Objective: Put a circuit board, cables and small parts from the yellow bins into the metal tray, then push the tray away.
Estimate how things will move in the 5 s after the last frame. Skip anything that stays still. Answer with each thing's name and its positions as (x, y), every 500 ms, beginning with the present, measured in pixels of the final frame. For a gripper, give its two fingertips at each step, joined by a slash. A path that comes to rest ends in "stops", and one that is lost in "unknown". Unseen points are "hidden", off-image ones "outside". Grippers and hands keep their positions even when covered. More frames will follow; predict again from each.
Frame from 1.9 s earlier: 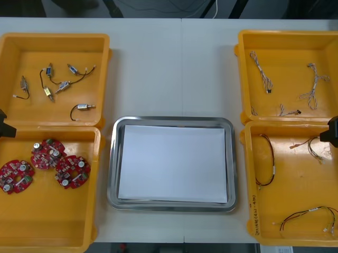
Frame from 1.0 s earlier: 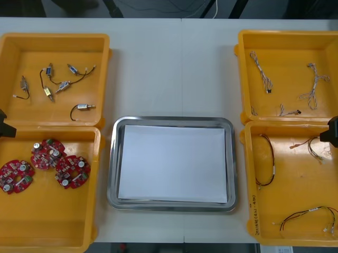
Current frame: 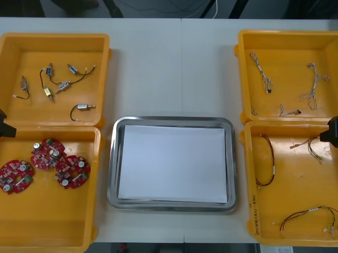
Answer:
left gripper: (6, 116)/(15, 133) (6, 116)/(15, 133) (6, 116)/(15, 133) (6, 116)/(15, 133) (7, 117)/(16, 134) (7, 119)/(16, 137) (7, 120)/(15, 137) (1, 121)/(9, 138) (4, 122)/(12, 139) (10, 133)/(19, 149) (14, 143)/(23, 157)
right gripper: (320, 138)/(329, 123) (320, 138)/(329, 123) (320, 138)/(329, 123) (320, 138)/(329, 123) (320, 138)/(329, 123) (320, 138)/(329, 123) (323, 136)/(331, 122) (328, 148)/(335, 133) (323, 161)/(332, 146) (320, 175)/(329, 163) (315, 182)/(329, 195)

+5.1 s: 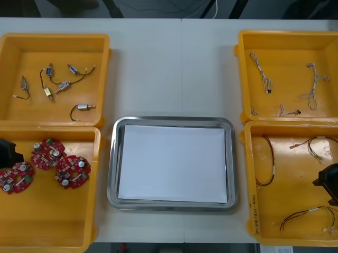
red circuit board: (16, 177) (16, 177) (16, 177) (16, 177) (16, 177) (16, 177) (18, 173) (14, 174) (6, 176) (2, 166) (5, 147)
multicoloured cable: (309, 217) (309, 217) (309, 217) (309, 217) (309, 216) (309, 216) (308, 217) (323, 217) hidden hidden hidden
left gripper: (15, 145)/(23, 159) (21, 150)/(29, 163) (26, 156)/(33, 169) (29, 162)/(36, 174) (30, 164)/(36, 175) (30, 167)/(34, 177) (30, 169)/(33, 178) (24, 171)/(28, 178) (15, 170)/(18, 177) (7, 161)/(10, 168) (8, 144)/(11, 151)
right gripper: (313, 183)/(329, 202) (308, 190)/(322, 209) (305, 196)/(318, 215) (304, 198)/(317, 218) (303, 199)/(313, 216) (304, 202)/(310, 212) (305, 205)/(308, 211) outside outside outside outside

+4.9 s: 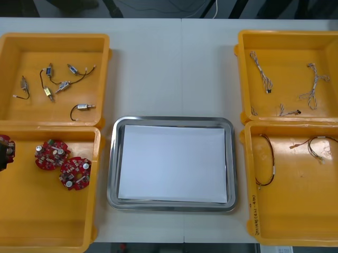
red circuit board: (3, 151) (13, 131) (51, 127) (82, 130) (111, 142) (129, 156) (133, 164) (135, 170) (135, 174) stops
multicoloured cable: hidden (336, 110) (314, 112) (286, 115) (269, 118) (266, 120) (266, 121) (266, 121) (265, 123) stops
left gripper: (6, 147)/(9, 154) (17, 130)/(21, 138) (59, 127)/(62, 134) (94, 131)/(96, 138) (125, 143)/(126, 150) (142, 156)/(143, 163) (145, 164)/(147, 172) (147, 170)/(148, 178) (148, 173)/(149, 181) (148, 171)/(149, 184) (148, 156)/(150, 174)
right gripper: outside (334, 110)/(336, 115) (305, 100)/(308, 106) (274, 100)/(277, 105) (256, 105)/(260, 110) (253, 106)/(256, 111) (253, 107)/(256, 112) (253, 108)/(256, 112) (251, 110)/(255, 115) stops

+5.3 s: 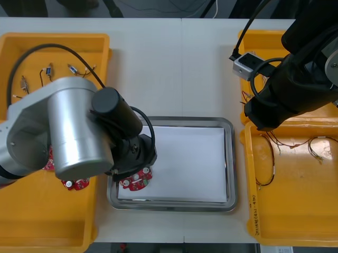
multicoloured cable: (265, 124) (243, 140) (222, 155) (201, 171) (201, 176) (200, 178) stops
left gripper: (149, 142)/(151, 162) (117, 122)/(120, 142) (86, 102)/(89, 122) (54, 81)/(58, 102) (57, 82)/(58, 96) (58, 82)/(60, 96) (59, 81)/(62, 95) (70, 85)/(76, 98) (78, 89)/(84, 100) (79, 94)/(85, 104) (80, 101)/(86, 110)
right gripper: (251, 111)/(254, 115) (232, 133)/(234, 137) (212, 155)/(214, 159) (193, 177)/(194, 181) (192, 183)/(192, 188) (191, 185)/(192, 189) (190, 187)/(191, 191) (190, 187)/(191, 191) (190, 185)/(190, 193) (189, 177)/(192, 192) (186, 164)/(198, 180)

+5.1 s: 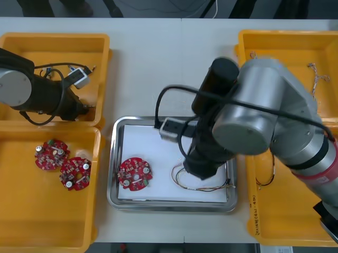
small metal solenoid with black lead: (81, 109) (81, 109) (81, 108) (77, 110) (74, 110) (73, 108) (69, 105) (63, 100) (61, 98) (88, 100) (114, 120)
white twisted cable: hidden hidden (277, 112) (277, 112) (277, 112) (277, 112) (277, 112) (277, 112) (277, 112) (277, 112) (279, 102)
left gripper: (81, 103)/(86, 112) (81, 104)/(85, 110) (81, 104)/(84, 109) (78, 105)/(81, 110) (76, 105)/(79, 110) (74, 103)/(77, 107) (71, 99)/(74, 103) (66, 94)/(69, 98) (63, 91)/(67, 94) (88, 92)/(92, 95) (114, 113)/(118, 115)
right gripper: (186, 162)/(200, 178) (226, 118)/(238, 118) (267, 74)/(276, 57) (294, 73)/(301, 55) (304, 76)/(311, 57) (299, 80)/(305, 61) (288, 89)/(293, 72) (277, 102)/(279, 87) (275, 106)/(276, 95) (281, 108)/(279, 103) (286, 92)/(284, 88)

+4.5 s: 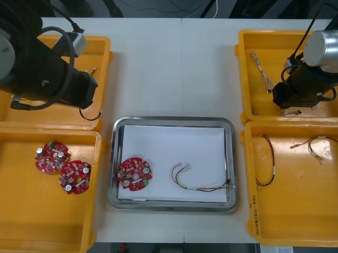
small metal solenoid with black lead: (88, 100) (114, 120) (129, 135) (130, 141) (128, 143) (125, 144) (122, 144) stops
white twisted cable: (277, 112) (279, 102) (279, 93) (282, 87) (288, 87) (289, 89) (289, 91) stops
left gripper: (88, 92)/(92, 95) (114, 113)/(118, 115) (130, 129)/(135, 131) (130, 136)/(135, 139) (129, 137)/(135, 141) (130, 132)/(138, 140) (130, 127)/(140, 139) (121, 111)/(128, 127) (103, 88)/(103, 108) (69, 70)/(72, 92) (48, 62)/(53, 84)
right gripper: (281, 108)/(279, 103) (286, 92)/(284, 88) (291, 81)/(289, 77) (299, 77)/(296, 72) (304, 76)/(301, 69) (302, 79)/(302, 69) (299, 82)/(303, 68) (295, 86)/(298, 72) (289, 91)/(291, 79) (286, 94)/(289, 84) (283, 93)/(286, 86)

